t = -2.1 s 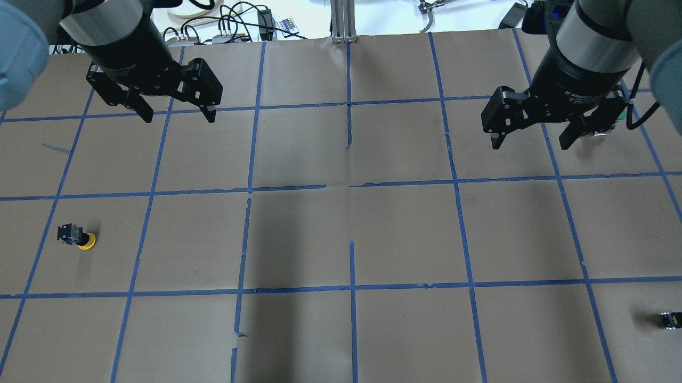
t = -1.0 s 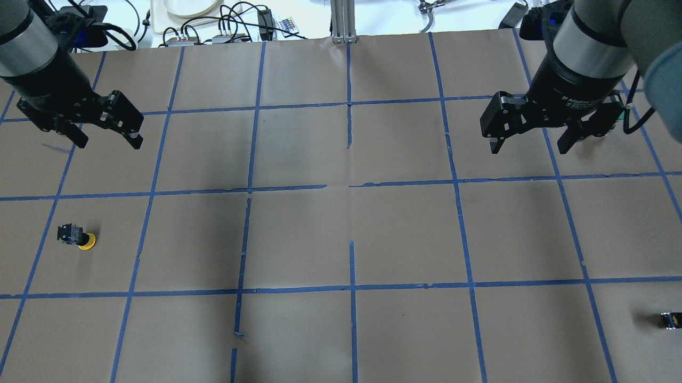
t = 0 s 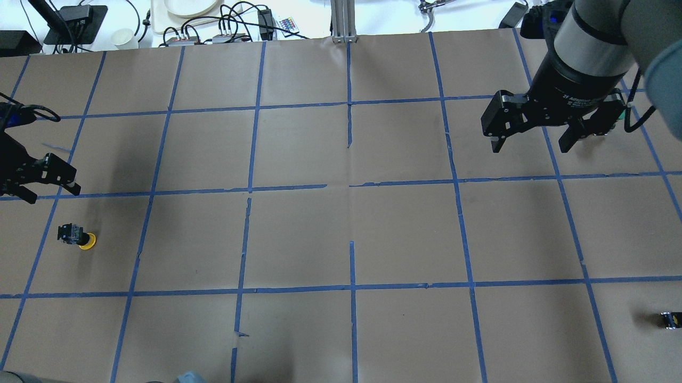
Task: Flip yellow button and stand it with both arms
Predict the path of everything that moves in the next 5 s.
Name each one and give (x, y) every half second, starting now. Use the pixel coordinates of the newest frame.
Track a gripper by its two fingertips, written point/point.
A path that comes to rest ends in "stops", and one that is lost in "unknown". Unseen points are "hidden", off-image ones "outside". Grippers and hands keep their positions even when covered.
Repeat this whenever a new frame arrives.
yellow push button with black body: (77, 237) (77, 237) (77, 237) (77, 237) (76, 229) (119, 196) (194, 145) (273, 91) (353, 28) hidden hidden
robot's left gripper: (35, 201)/(76, 192) (47, 231)/(86, 222) (49, 239)/(84, 231) (54, 240)/(81, 234) (62, 236)/(75, 233) (73, 203)/(87, 200) (133, 148)/(144, 144) (256, 97)/(264, 88) (343, 22)/(348, 3) outside outside
robot's right gripper: (498, 147)/(560, 146) (498, 147)/(560, 146) (497, 152)/(558, 151) (498, 151)/(559, 150) (499, 159)/(561, 158) (502, 157)/(565, 157) (489, 134)/(547, 157) (465, 102)/(504, 148) (470, 57)/(491, 117) outside/(479, 62) outside/(470, 19)

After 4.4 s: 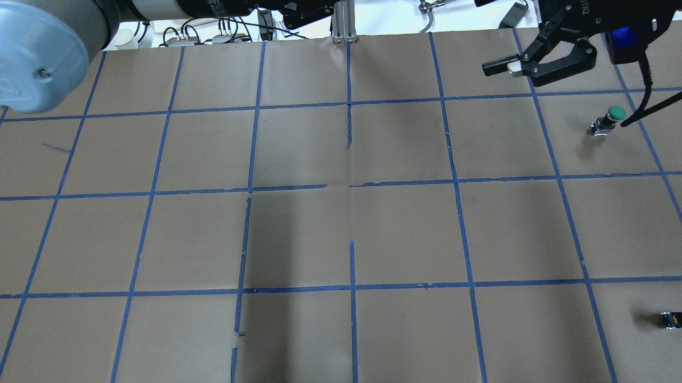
robot's left gripper: outside outside outside outside outside outside outside outside outside (333, 37)/outside (261, 83)/(301, 50)
robot's right gripper: (471, 6)/(481, 70) outside/(473, 24) outside outside outside outside outside outside outside outside (515, 22)/(525, 50)

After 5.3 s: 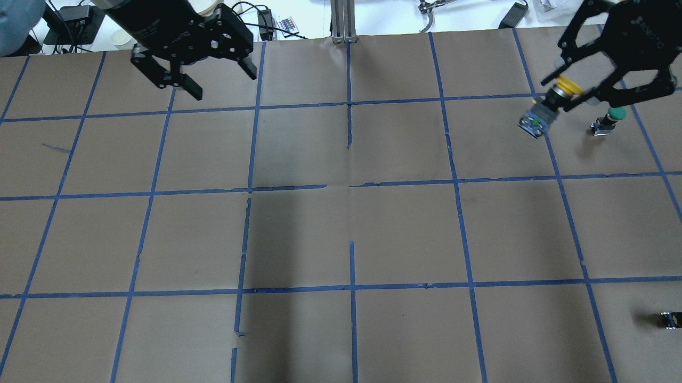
yellow push button with black body: (549, 107) (582, 158) (611, 178) (639, 194) (644, 202) (646, 205) (645, 207) (641, 211) (639, 214) stops
robot's left gripper: (200, 95)/(250, 76) (144, 103)/(202, 96) (150, 113)/(205, 107) (146, 115)/(201, 111) (146, 112)/(200, 112) (148, 108)/(201, 109) (144, 103)/(198, 103) (136, 95)/(191, 96) (127, 102)/(184, 104) (127, 112)/(184, 115) (148, 113)/(203, 114)
robot's right gripper: (545, 87)/(564, 108) (575, 149)/(600, 157) (594, 168)/(617, 171) (640, 190)/(661, 189) (644, 198)/(662, 196) (648, 202)/(664, 200) (651, 200)/(667, 198) (643, 207)/(659, 205) (643, 209)/(658, 208) (640, 210)/(660, 208) (650, 211)/outside

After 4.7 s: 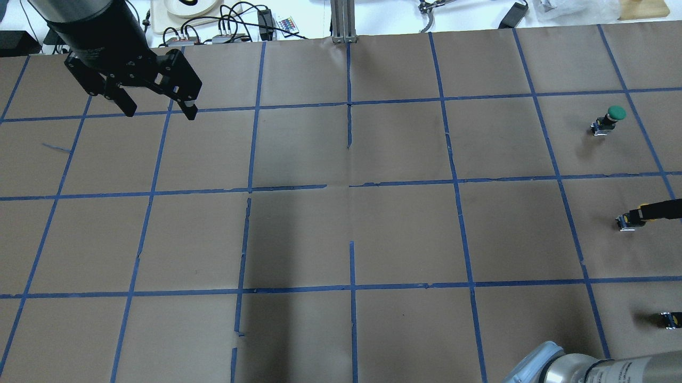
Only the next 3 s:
robot's left gripper: (135, 113)/(191, 115) (150, 113)/(204, 113) stops
robot's right gripper: (639, 211)/(666, 209) (661, 201)/outside (646, 145)/outside (547, 117)/(606, 114) (504, 132)/(564, 134) (488, 144)/(548, 146) (482, 147)/(543, 147)

